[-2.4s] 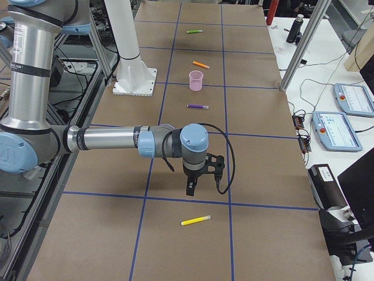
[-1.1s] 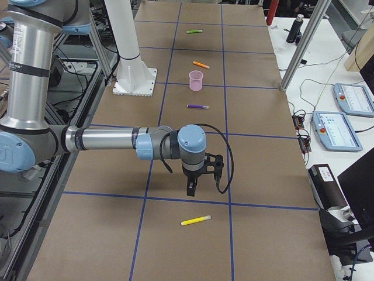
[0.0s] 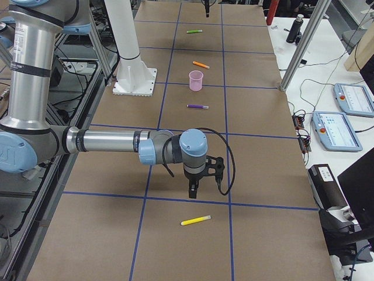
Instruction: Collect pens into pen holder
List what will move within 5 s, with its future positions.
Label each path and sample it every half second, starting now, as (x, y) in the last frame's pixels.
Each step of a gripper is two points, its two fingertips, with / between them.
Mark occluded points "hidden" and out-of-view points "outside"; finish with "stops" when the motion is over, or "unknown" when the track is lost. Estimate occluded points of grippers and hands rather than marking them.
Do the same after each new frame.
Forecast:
robot's left gripper: (207, 14)/(207, 19) (203, 22)/(203, 27) (200, 28)/(200, 33) (199, 29)/(200, 34) stops

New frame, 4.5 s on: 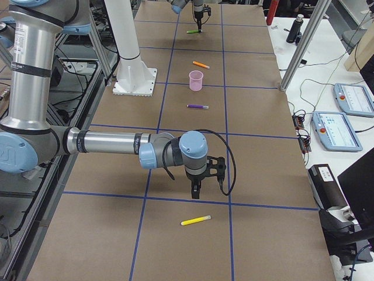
green pen: (194, 32) (194, 32) (194, 32) (194, 32) (198, 28) (202, 25) (213, 20) (224, 16) (229, 17) (233, 18) (233, 19)
robot's left gripper: (199, 32)/(199, 34) (199, 32)/(199, 34) (199, 32)/(199, 34) (199, 33)/(199, 34) (199, 33)/(199, 34) (204, 28)/(204, 29) (219, 20)/(219, 21) (231, 15)/(231, 15) (239, 10)/(239, 11) (239, 17)/(239, 17) (238, 19)/(238, 20)
robot's right gripper: (198, 174)/(197, 194) (198, 174)/(197, 194) (199, 174)/(197, 194) (199, 174)/(197, 194) (199, 173)/(197, 193) (197, 172)/(195, 193) (194, 186)/(193, 207) (198, 199)/(202, 220) (199, 200)/(203, 221) (199, 202)/(204, 222) (202, 207)/(208, 227)

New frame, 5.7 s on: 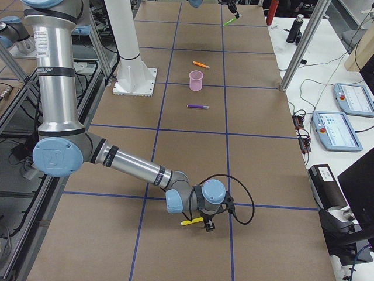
green pen: (232, 20) (232, 20) (232, 20) (232, 21) (230, 26) (224, 37) (217, 50) (214, 57) (211, 63) (209, 66) (206, 69)
yellow pen: (196, 221) (196, 221) (196, 221) (196, 220) (200, 216) (202, 213) (204, 212) (205, 211) (205, 210) (206, 208) (208, 206)
robot's left gripper: (238, 19)/(238, 20) (238, 19)/(238, 20) (238, 19)/(238, 20) (238, 19)/(237, 20) (237, 21)/(237, 22) (230, 35)/(230, 35) (222, 52)/(221, 53) (221, 63)/(220, 63) (217, 63)/(216, 64) (215, 64)/(214, 65) (211, 67)/(210, 68)
robot's right gripper: (202, 210)/(206, 227) (202, 216)/(204, 222) (202, 216)/(204, 222) (202, 216)/(203, 221) (205, 213)/(206, 216) (209, 208)/(210, 212) (210, 208)/(211, 211) (212, 205)/(213, 209) (212, 206)/(213, 209) (212, 205)/(213, 208) (215, 202)/(216, 206)

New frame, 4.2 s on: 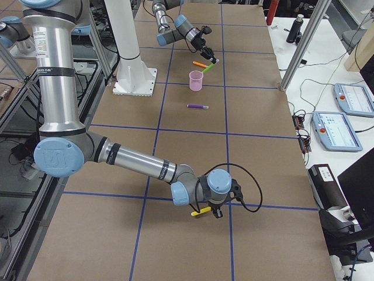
green pen: (210, 66) (209, 67) (204, 72) (199, 77) (196, 81) stops
yellow pen: (206, 210) (207, 207) (209, 204) (211, 201) (214, 195) (218, 181) (225, 161) (231, 151) (236, 148) (241, 146) (243, 140)
robot's left gripper: (216, 64)/(215, 64) (214, 65)/(213, 66) (210, 68)/(209, 69) (208, 70)/(207, 70) (206, 70)/(204, 71) (207, 68)/(202, 71) (211, 66)/(206, 69) (214, 63)/(210, 66) (217, 59)/(213, 62) (216, 59)/(213, 63) (214, 59)/(210, 65)
robot's right gripper: (212, 206)/(213, 209) (213, 204)/(214, 207) (216, 201)/(218, 205) (220, 196)/(221, 200) (222, 192)/(223, 196) (226, 176)/(228, 179) (234, 152)/(236, 155) (238, 145)/(239, 148) (243, 141)/(245, 144) (248, 140)/(250, 144) (251, 135)/(253, 138)

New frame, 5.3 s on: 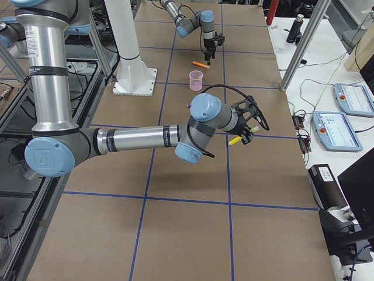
yellow pen: (244, 136) (239, 129) (236, 124) (234, 119) (232, 114) (231, 108) (230, 101) (225, 87) (219, 72) (213, 64) (206, 62)
orange pen: (201, 65) (201, 65) (201, 65) (201, 65) (201, 65) (201, 64) (202, 63) (207, 56) (214, 48) (218, 45) (219, 44)
robot's left gripper: (213, 61)/(209, 66) (211, 63)/(206, 68) (207, 65)/(203, 70) (206, 66)/(202, 70) (205, 67)/(203, 70) (204, 68)/(203, 69) (205, 65)/(205, 66) (213, 57)/(212, 58) (219, 49)/(218, 50) (223, 46)/(223, 47) (224, 46)/(223, 47)
robot's right gripper: (250, 130)/(252, 134) (245, 124)/(246, 127) (241, 116)/(243, 119) (239, 112)/(241, 115) (236, 108)/(238, 111) (235, 104)/(237, 107) (235, 96)/(237, 99) (232, 82)/(234, 84) (225, 64)/(227, 66) (214, 57)/(215, 60) (208, 57)/(209, 59)

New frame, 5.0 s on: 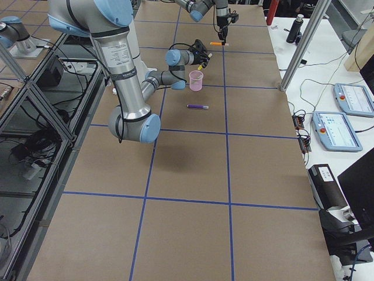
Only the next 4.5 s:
yellow pen: (205, 62) (202, 69) (199, 76) (197, 80) (197, 80) hidden hidden hidden hidden hidden
orange pen: (219, 44) (219, 44) (219, 43) (221, 40) (226, 32) (224, 33) (221, 35) (217, 39) (211, 46) (206, 54)
robot's left gripper: (224, 46)/(223, 47) (223, 46)/(223, 47) (223, 46)/(223, 47) (226, 43)/(225, 44) (231, 34)/(230, 34) (235, 20)/(234, 21) (227, 26)/(227, 27) (217, 38)/(216, 38) (210, 48)/(209, 48) (209, 53)/(208, 54)
robot's right gripper: (207, 58)/(209, 60) (205, 64)/(206, 66) (202, 65)/(205, 69) (199, 61)/(206, 71) (206, 62)/(213, 72) (213, 73)/(219, 85) (213, 84)/(217, 96) (214, 90)/(215, 102) (218, 94)/(216, 106) (216, 95)/(214, 105)

